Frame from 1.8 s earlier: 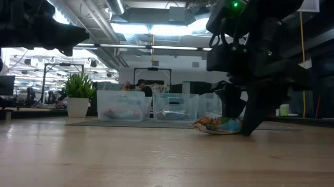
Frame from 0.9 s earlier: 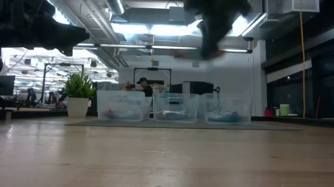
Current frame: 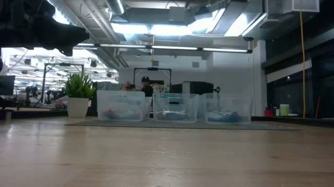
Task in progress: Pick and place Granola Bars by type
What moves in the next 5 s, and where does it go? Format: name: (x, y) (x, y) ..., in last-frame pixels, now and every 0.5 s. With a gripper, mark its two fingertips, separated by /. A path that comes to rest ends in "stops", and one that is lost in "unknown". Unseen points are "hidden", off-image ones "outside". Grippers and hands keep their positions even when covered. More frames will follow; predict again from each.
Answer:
orange, green and blue granola bar: hidden (189, 15) (181, 60) (179, 79) (177, 98) (175, 109) stops
robot's left gripper: (89, 37)/(86, 34) (89, 37)/(86, 34) (89, 37)/(86, 34) (89, 37)/(86, 34) (89, 37)/(86, 34) (89, 37)/(86, 34) (91, 32)/(89, 28) outside outside outside outside
robot's right gripper: outside (189, 19)/(190, 20) (179, 62)/(180, 63) (177, 83)/(178, 84) (175, 81)/(178, 84) (193, 21)/(195, 27) outside outside stops

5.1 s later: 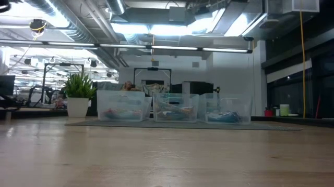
pink and blue granola bar: hidden hidden hidden hidden hidden hidden (20, 94) (115, 43) (145, 23) (146, 15) (137, 34)
robot's left gripper: outside outside outside outside outside outside (12, 100)/(9, 100) (126, 47)/(126, 47) (147, 20)/(148, 20) (147, 14)/(148, 13) (134, 33)/(135, 33)

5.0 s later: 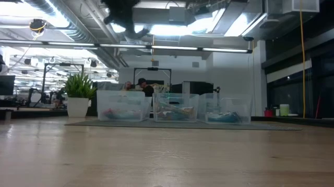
pink and blue granola bar: (137, 34) (138, 68) (132, 90) (127, 107) stops
robot's left gripper: (134, 33)/(135, 33) (137, 67)/(137, 67) (133, 77)/(134, 77) (139, 56)/(142, 53) outside (118, 17)/(118, 11) (102, 46)/(101, 39) (101, 51)/(101, 45) (94, 40)/(91, 32) (88, 56)/(84, 49) (87, 56)/(83, 48)
robot's right gripper: outside outside outside outside outside outside outside outside outside outside (232, 17)/(229, 25)

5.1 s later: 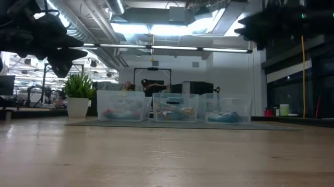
robot's left gripper: (87, 56)/(84, 48) (87, 56)/(84, 48) (87, 56)/(84, 48) (88, 56)/(84, 48) (87, 57)/(84, 49) (90, 58)/(86, 57) (90, 58)/(86, 57) (90, 58)/(86, 57) (90, 58)/(86, 56) (89, 43)/(85, 41) (89, 43)/(85, 40)
robot's right gripper: (234, 27)/(231, 34) (249, 31)/(242, 40) (255, 41)/(246, 46) (266, 45)/(257, 51) (266, 50)/(257, 55) stops

